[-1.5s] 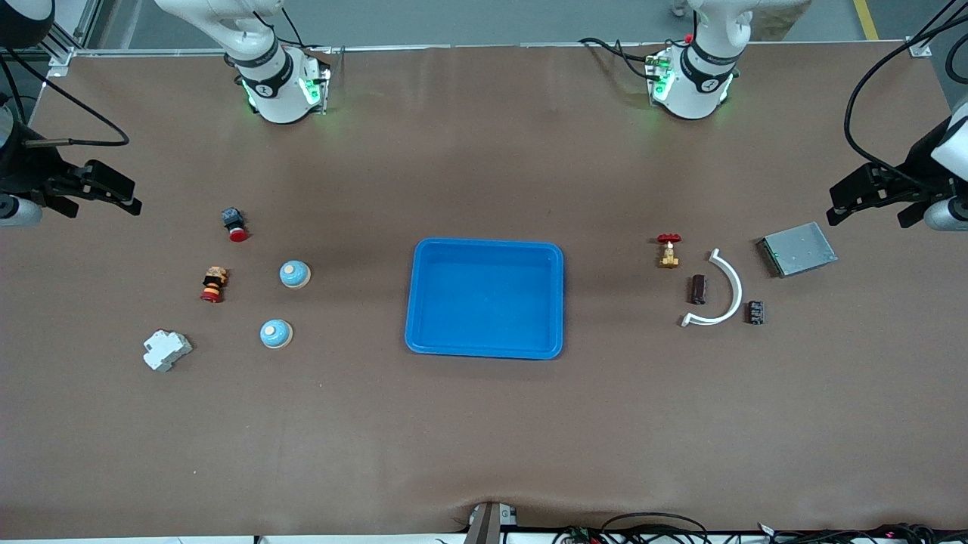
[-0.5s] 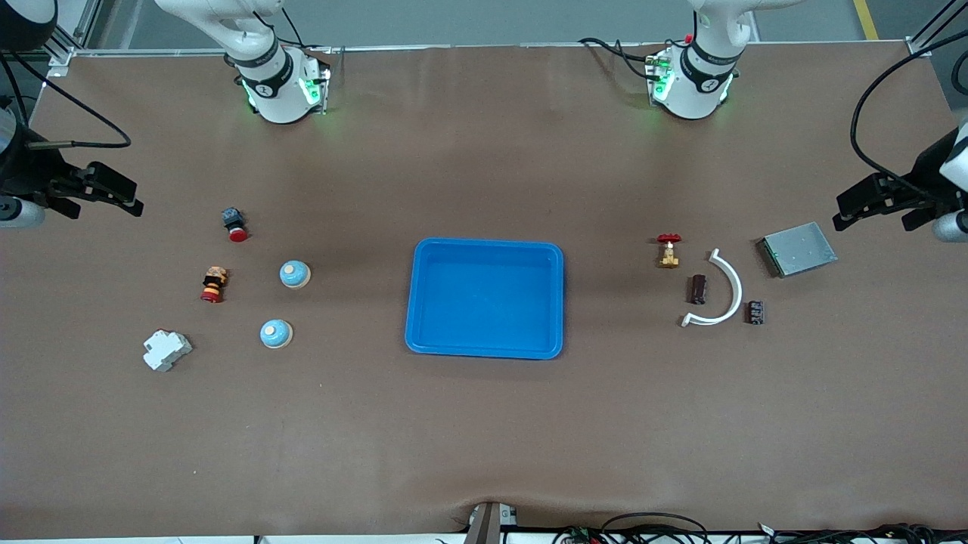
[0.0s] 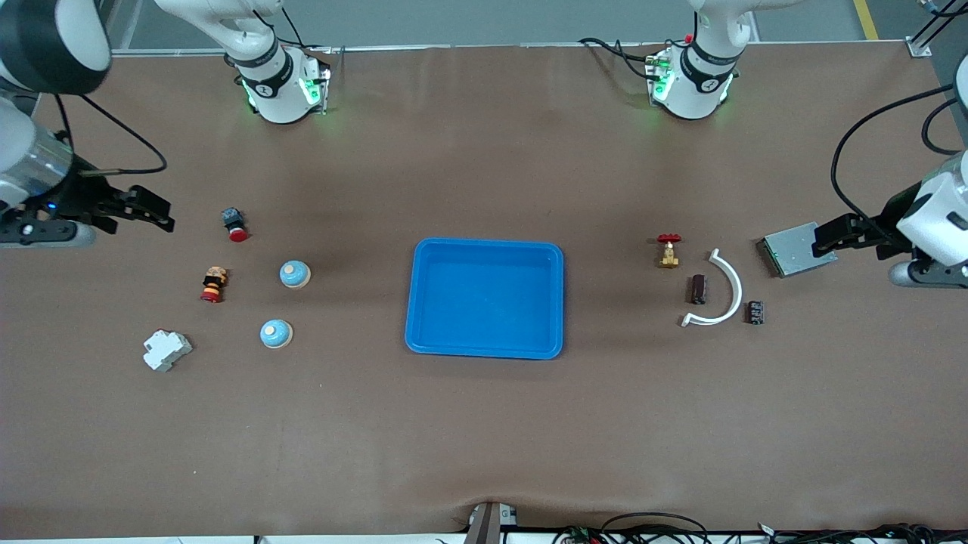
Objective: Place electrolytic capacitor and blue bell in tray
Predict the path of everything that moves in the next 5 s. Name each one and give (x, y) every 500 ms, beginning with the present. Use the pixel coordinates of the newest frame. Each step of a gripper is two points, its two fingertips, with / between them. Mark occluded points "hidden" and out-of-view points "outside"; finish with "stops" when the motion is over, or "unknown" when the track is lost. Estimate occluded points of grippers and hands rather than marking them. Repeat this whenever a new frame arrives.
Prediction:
blue bell: (295, 274) (295, 274) (295, 274) (295, 274) (295, 274) (295, 274) (295, 274) (302, 274) (315, 274) (329, 274) (366, 270)
robot's left gripper: (816, 253)/(875, 255) (801, 290)/(855, 295) (790, 313)/(840, 317) (769, 322)/(814, 325) (757, 321)/(799, 323) (746, 318)/(786, 320) (747, 318)/(788, 321) (749, 317)/(789, 321) (746, 317)/(786, 320) (747, 317)/(782, 320) (752, 319)/(770, 320)
robot's right gripper: (119, 229)/(171, 227) (198, 231)/(243, 233) (229, 248)/(271, 249) (253, 261)/(293, 263) (267, 273)/(305, 275) (276, 275)/(312, 277) (276, 274)/(313, 276) (283, 276)/(309, 277) (287, 277)/(313, 279) (316, 271)/(343, 277) (358, 263)/(385, 272)

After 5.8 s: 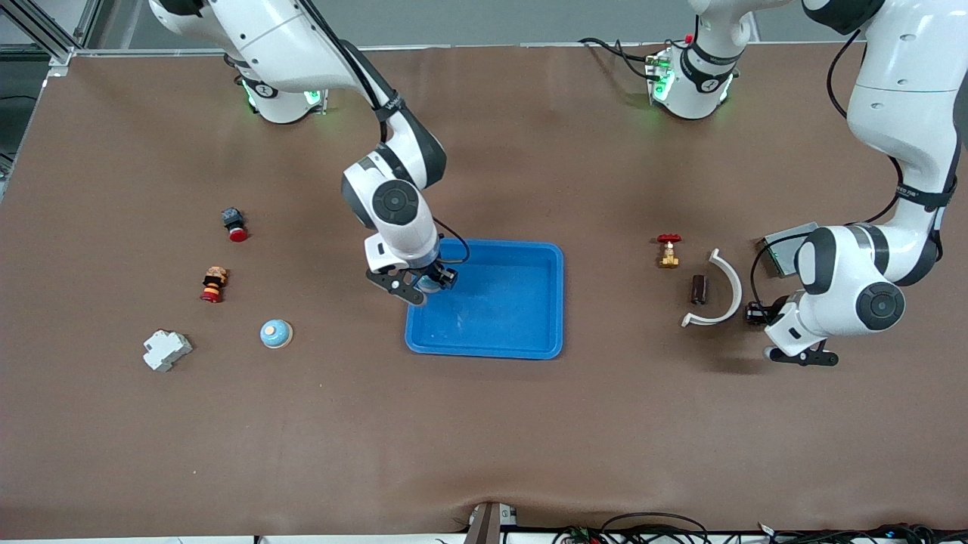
blue bell: (431, 280) (442, 281) (448, 280) (451, 280) hidden hidden (451, 280) stops
short black capacitor: (755, 313) (756, 316) (754, 319) (739, 320) (647, 300) (572, 289) hidden hidden hidden hidden hidden
robot's left gripper: (748, 317)/(767, 318) (746, 318)/(760, 318) (769, 320)/(785, 320) (736, 319)/(753, 315) (653, 296)/(669, 290) (586, 280)/(601, 272) (531, 280)/(544, 272) (519, 277)/(531, 269) (519, 274)/(531, 266) (524, 273)/(536, 266) (528, 276)/(540, 269)
robot's right gripper: (418, 272)/(442, 284) (434, 274)/(458, 286) (438, 275)/(460, 287) (435, 272)/(464, 288) (427, 273)/(461, 291) (371, 293)/(412, 305) (310, 305)/(352, 308) (248, 321)/(289, 318) (254, 330)/(295, 326) (251, 336)/(292, 330) (250, 341)/(290, 334)

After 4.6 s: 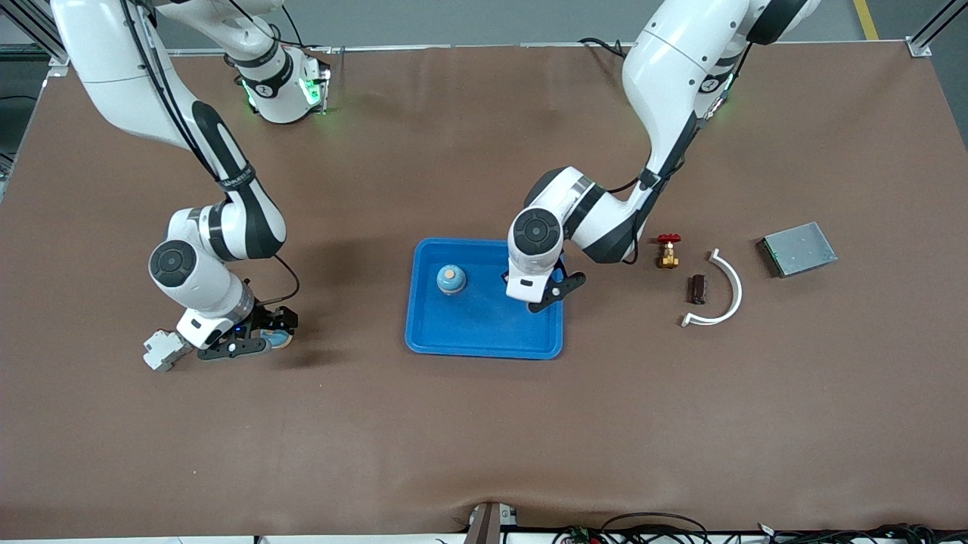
blue bell: (275, 334) (275, 334) (275, 334) (275, 334) (276, 334) (305, 330) (352, 323) (406, 312) (433, 311) (440, 314) (442, 315)
robot's left gripper: (525, 274)/(537, 267) (528, 276)/(540, 269) (529, 277)/(542, 269) (520, 286)/(552, 265) (561, 284)/(601, 267) (640, 300)/(686, 295) (683, 311)/(729, 312) (679, 300)/(722, 302) (678, 291)/(719, 293) stops
robot's right gripper: (249, 338)/(289, 331) (250, 342)/(289, 335) (251, 341)/(290, 334) (252, 340)/(291, 333) (261, 340)/(288, 335) (290, 333)/(319, 333) (341, 321)/(369, 327) (393, 304)/(420, 314) (422, 301)/(446, 313) (424, 307)/(448, 319) (425, 311)/(448, 324)

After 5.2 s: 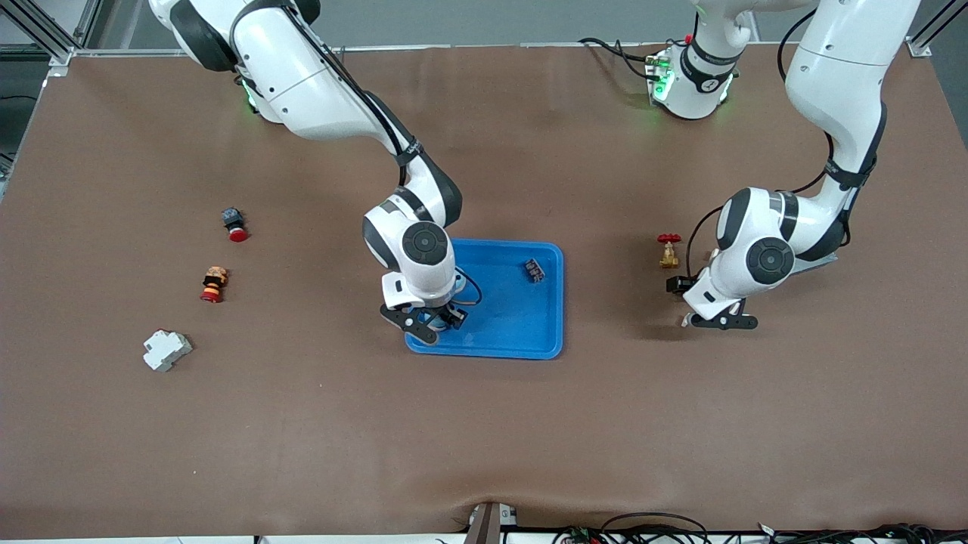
dark brown cylindrical capacitor: hidden hidden (699, 289) (700, 289) (701, 290) (677, 293) (626, 299) (590, 320) (544, 316) (531, 319) (528, 319)
robot's left gripper: (676, 290)/(715, 291) (683, 295)/(719, 294) (686, 295)/(713, 295) (681, 293)/(705, 293) (690, 295)/(704, 295) (690, 296)/(707, 295) (624, 296)/(639, 288) (588, 321)/(598, 309) (543, 315)/(554, 304) (531, 322)/(541, 311) (529, 320)/(540, 310)
robot's right gripper: (426, 311)/(448, 324) (434, 312)/(456, 326) (435, 312)/(457, 326) (425, 310)/(458, 330) (419, 309)/(453, 329) (380, 316)/(419, 337) (290, 323)/(339, 335) (177, 319)/(232, 325) (98, 294)/(156, 297) (55, 256)/(117, 262) (79, 238)/(136, 242)

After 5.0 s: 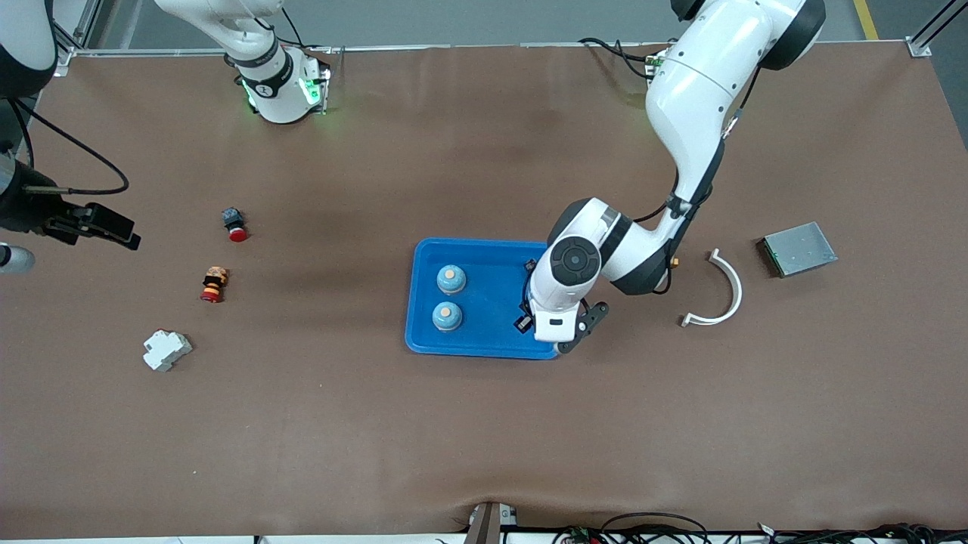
robot's left gripper: (530, 321)/(540, 310) (529, 318)/(539, 308) (530, 318)/(540, 309) (531, 317)/(541, 308) (529, 319)/(542, 307) (521, 330)/(550, 303) (558, 334)/(592, 306) (634, 327)/(676, 304) (730, 320)/(779, 308) (819, 294)/(872, 293) (807, 260)/(863, 261)
robot's right gripper: (79, 240)/(136, 244) (80, 217)/(137, 221) (72, 211)/(130, 215) (70, 209)/(128, 212) (69, 205)/(129, 206) (70, 205)/(129, 206) (68, 205)/(128, 205) (67, 205)/(126, 205) stops

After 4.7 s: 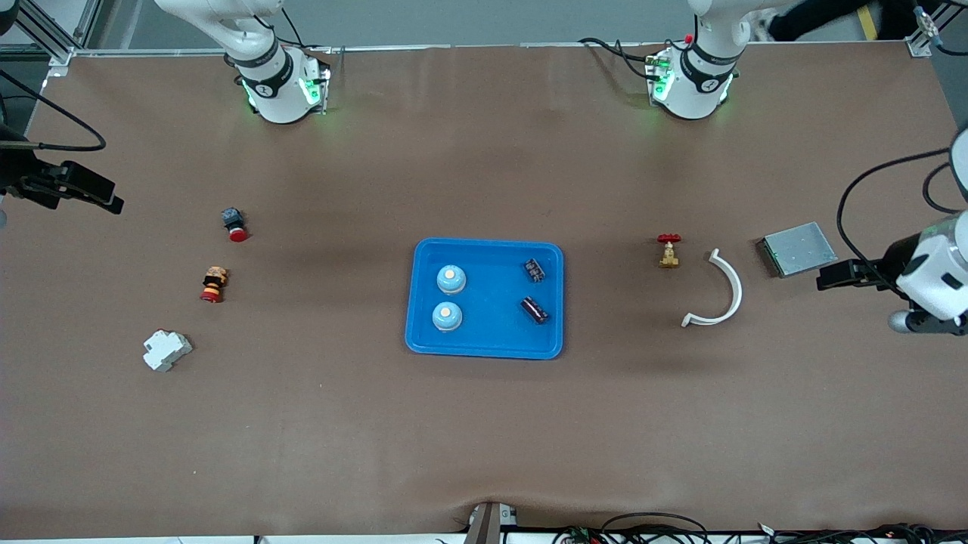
robot's left gripper: (820, 285)/(875, 285) (811, 246)/(871, 246) (783, 229)/(846, 232) (781, 235)/(844, 239) (775, 235)/(837, 239) (777, 235)/(840, 239) (782, 236)/(846, 239) (810, 228)/(875, 228) (807, 225)/(873, 224) (812, 224)/(879, 224) (815, 225)/(882, 224)

